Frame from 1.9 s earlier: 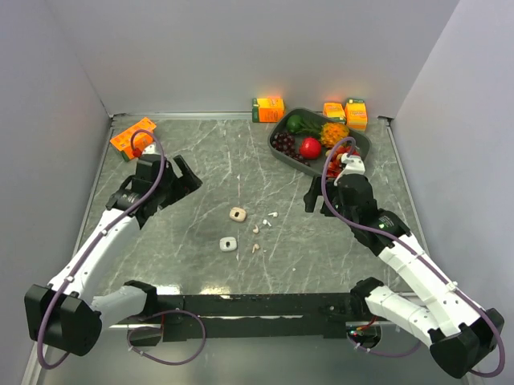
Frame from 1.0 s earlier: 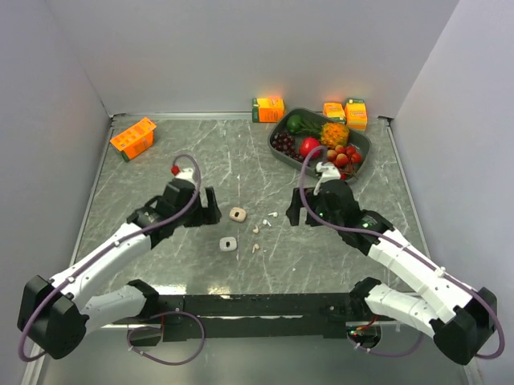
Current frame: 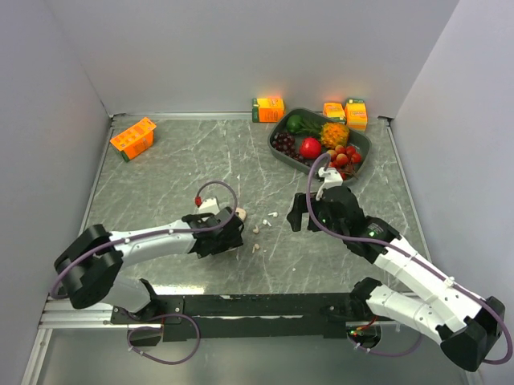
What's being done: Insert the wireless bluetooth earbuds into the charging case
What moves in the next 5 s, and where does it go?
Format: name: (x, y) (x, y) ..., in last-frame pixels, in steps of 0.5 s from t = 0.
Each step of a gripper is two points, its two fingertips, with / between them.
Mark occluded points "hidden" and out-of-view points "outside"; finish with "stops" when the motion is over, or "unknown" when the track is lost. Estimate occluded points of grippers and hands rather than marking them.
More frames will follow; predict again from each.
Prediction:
white charging case: hidden hidden hidden hidden (246, 237) (248, 233) (248, 233) (247, 233) (248, 233) (249, 230) (237, 225)
robot's left gripper: (210, 250)/(236, 242) (215, 251)/(238, 246) (215, 249)/(235, 246) (219, 247)/(235, 246) (241, 236)/(252, 246) (246, 227)/(255, 242) (248, 227)/(256, 243) (247, 228)/(256, 244) (245, 227)/(255, 243) (243, 225)/(253, 241) (222, 218)/(236, 230)
robot's right gripper: (288, 216)/(313, 212) (290, 218)/(315, 214) (292, 220)/(317, 217) (291, 220)/(317, 216) (274, 217)/(295, 208) (257, 228)/(277, 217) (250, 237)/(269, 226) (249, 235)/(268, 225) (252, 230)/(271, 220) (263, 218)/(284, 211) (276, 214)/(289, 213)

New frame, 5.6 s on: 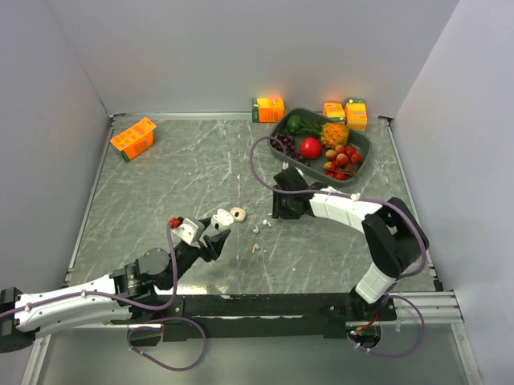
white charging case: (222, 218) (223, 218) (223, 219) (223, 219) (223, 220) (227, 220) (239, 220) hidden hidden hidden hidden
white earbud: (273, 214) (273, 214) (273, 214) (273, 214) (273, 214) hidden (300, 173) hidden hidden hidden hidden
robot's left gripper: (215, 219)/(229, 229) (215, 219)/(229, 229) (215, 219)/(230, 229) (215, 220)/(230, 230) (215, 221)/(230, 231) (217, 221)/(231, 231) (231, 218)/(245, 230) (239, 214)/(250, 228) (241, 216)/(252, 232) (237, 211)/(249, 227) (235, 209)/(247, 224)
robot's right gripper: (274, 216)/(283, 216) (274, 213)/(284, 214) (274, 212)/(281, 213) (273, 212)/(281, 213) (275, 213)/(278, 213) (283, 204)/(286, 204) (296, 168)/(300, 168) (293, 192)/(297, 190) (263, 204)/(266, 200) (251, 210)/(254, 207) (247, 203)/(250, 200)

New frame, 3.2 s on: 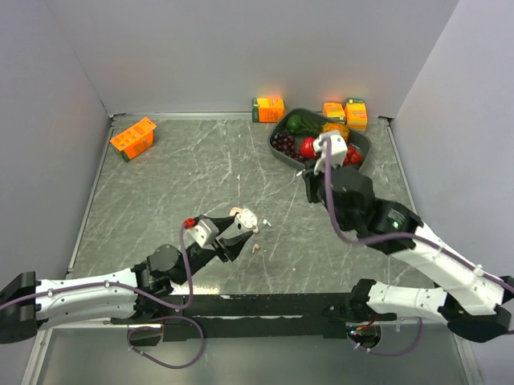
robot's left gripper: (239, 217)/(251, 230) (243, 217)/(253, 233) (238, 211)/(249, 227) (237, 211)/(249, 226) (234, 208)/(247, 223) stops
robot's right gripper: (304, 172)/(308, 170) (277, 202)/(280, 198) (258, 207)/(261, 203) (248, 208)/(251, 204) (246, 201)/(249, 198) (242, 203)/(245, 201) (241, 210)/(244, 208) (242, 209)/(245, 207) (239, 207)/(242, 204) stops

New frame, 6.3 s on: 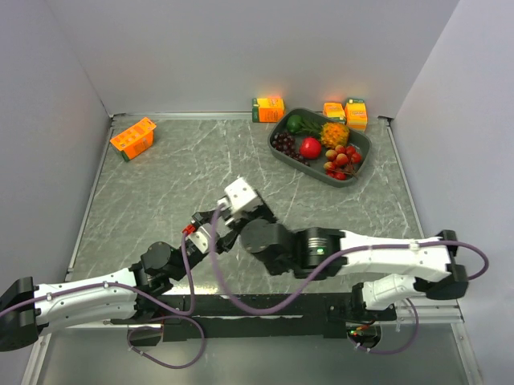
robot's left gripper: (233, 206)/(246, 221) (232, 205)/(246, 220) (234, 204)/(248, 216) (237, 210)/(249, 222) (240, 212)/(249, 225) (238, 211)/(244, 225) (245, 208)/(247, 222) (246, 204)/(245, 217) (249, 203)/(246, 216) (249, 198)/(250, 212) (239, 202)/(248, 215)
robot's right gripper: (236, 205)/(248, 196) (262, 193)/(275, 187) (274, 194)/(287, 190) (283, 206)/(296, 203) (293, 206)/(307, 204) (299, 205)/(312, 203) (301, 205)/(314, 204) (303, 205)/(317, 204) (304, 207)/(318, 206) (304, 207)/(317, 206) (305, 201)/(325, 200)

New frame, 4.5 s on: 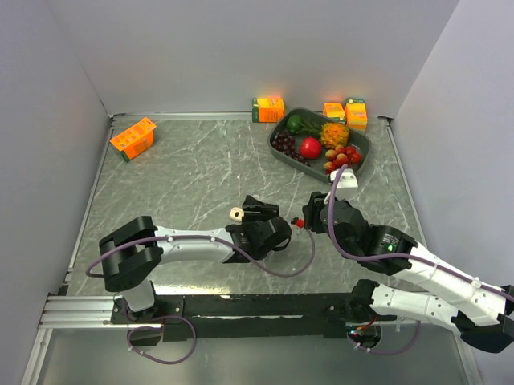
white charging case: hidden hidden (259, 222) (258, 222) (257, 220) (258, 219) (259, 219) (257, 217) (254, 214) stops
robot's left gripper: (249, 198)/(249, 211) (240, 203)/(250, 216) (252, 219)/(261, 234) (254, 220)/(262, 236) (252, 217)/(260, 232) (251, 215)/(260, 231) (251, 215)/(260, 230) (250, 214)/(259, 230) (246, 211)/(255, 226) stops
robot's right gripper: (304, 207)/(317, 206) (304, 200)/(326, 199) (275, 208)/(297, 204) (260, 214)/(281, 208) (259, 214)/(279, 209) (265, 211)/(285, 207) (263, 210)/(282, 206) (260, 216)/(279, 212) (264, 218)/(283, 213) (260, 214)/(279, 210) (258, 215)/(277, 211)

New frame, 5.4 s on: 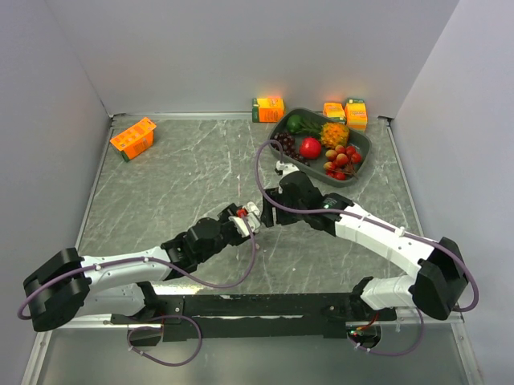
white charging case: (252, 212) (251, 209) (251, 209) (251, 210) (251, 209) (254, 209) (260, 215) (264, 215) (260, 224) (257, 230) (256, 232)
robot's left gripper: (243, 208)/(252, 222) (242, 205)/(252, 218) (244, 204)/(255, 218) (246, 204)/(256, 220) (244, 205)/(255, 221) (238, 201)/(257, 227) (242, 204)/(258, 230) (253, 221)/(260, 248) (253, 219)/(260, 248) (257, 225)/(260, 249) (258, 233)/(259, 242)
robot's right gripper: (262, 218)/(281, 215) (263, 214)/(282, 211) (260, 200)/(273, 199) (252, 205)/(262, 202) (255, 204)/(256, 204) (260, 205)/(260, 205) (263, 207)/(263, 207) (269, 207)/(270, 205) (261, 220)/(262, 219) (258, 222)/(258, 221) (257, 224)/(257, 222)

